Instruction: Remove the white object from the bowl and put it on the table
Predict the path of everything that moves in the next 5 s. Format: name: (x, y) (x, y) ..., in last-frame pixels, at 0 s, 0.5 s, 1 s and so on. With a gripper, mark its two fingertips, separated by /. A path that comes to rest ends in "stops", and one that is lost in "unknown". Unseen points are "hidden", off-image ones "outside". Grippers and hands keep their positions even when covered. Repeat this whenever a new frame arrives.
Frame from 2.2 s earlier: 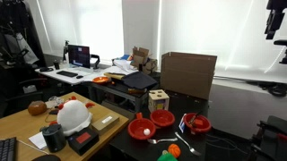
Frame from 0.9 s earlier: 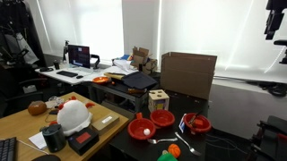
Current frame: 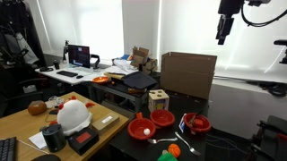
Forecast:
gripper: (217, 39)/(220, 44) (186, 52)/(185, 57) (167, 62)/(164, 68) (156, 72)/(152, 80) (149, 84)/(144, 93) (146, 103)/(140, 111) (146, 115)/(139, 123) (146, 121)/(139, 130) (149, 126)/(142, 135) (150, 129)/(144, 138) (149, 125)/(141, 134)

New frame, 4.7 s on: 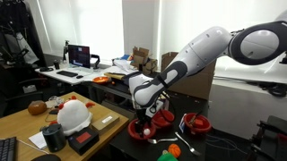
white ball: (147, 132) (147, 132) (147, 132) (142, 135) stops
gripper: (149, 127)/(142, 136) (151, 125)/(143, 133) (151, 127)/(143, 137) (151, 128)/(142, 138) (150, 126)/(141, 134) (146, 119)/(136, 125) (145, 123)/(135, 130) (149, 126)/(138, 131) (151, 127)/(138, 131) (153, 128)/(139, 131) (153, 129)/(139, 131)

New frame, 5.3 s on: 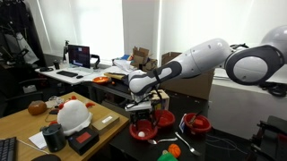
gripper: (152, 128)/(138, 130) (149, 124)/(135, 125) (148, 126)/(135, 126) (149, 128)/(136, 128) (149, 130)/(136, 130) (149, 131)/(136, 131) (146, 132)/(138, 132) (142, 131)/(140, 131) (142, 130)/(139, 130) (146, 129)/(135, 129) (147, 129)/(133, 129)

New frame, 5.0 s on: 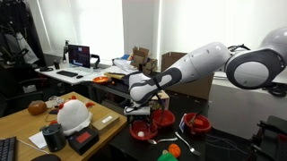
white ball: (141, 134) (141, 134) (141, 134) (141, 134) (142, 134) (143, 134) (142, 131) (140, 124) (142, 116) (147, 111) (152, 110)
gripper: (147, 129)/(133, 129) (148, 128)/(135, 128) (149, 129)/(135, 129) (150, 132)/(136, 132) (148, 134)/(138, 134) (147, 135)/(140, 135) (146, 132)/(140, 132) (142, 124)/(136, 123) (143, 114)/(138, 114) (150, 111)/(144, 111) (155, 110)/(150, 110)

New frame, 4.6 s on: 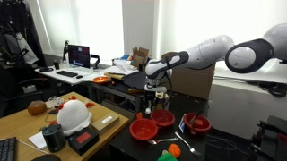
white ball: (148, 111) (153, 109) (161, 102) (174, 98) (179, 104) (182, 110) (176, 114) (169, 127) (166, 132) (164, 136) (163, 141)
gripper: (151, 111)/(145, 110) (156, 110)/(151, 109) (164, 102)/(159, 102) (177, 98)/(172, 98) (188, 104)/(183, 104) (185, 109)/(179, 110) (179, 113)/(173, 115) (171, 125)/(166, 127) (169, 132)/(164, 135) (166, 135)/(160, 137) (164, 139)/(159, 143)

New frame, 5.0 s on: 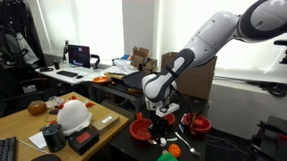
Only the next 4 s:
white ball: (163, 141) (164, 142) (165, 143) (164, 146) (164, 149) stops
gripper: (164, 139)/(159, 143) (166, 142)/(162, 146) (166, 141)/(162, 145) (167, 138)/(160, 146) (166, 133)/(157, 142) (163, 114)/(155, 121) (168, 104)/(161, 108) (175, 97)/(170, 101) (191, 87)/(185, 89)

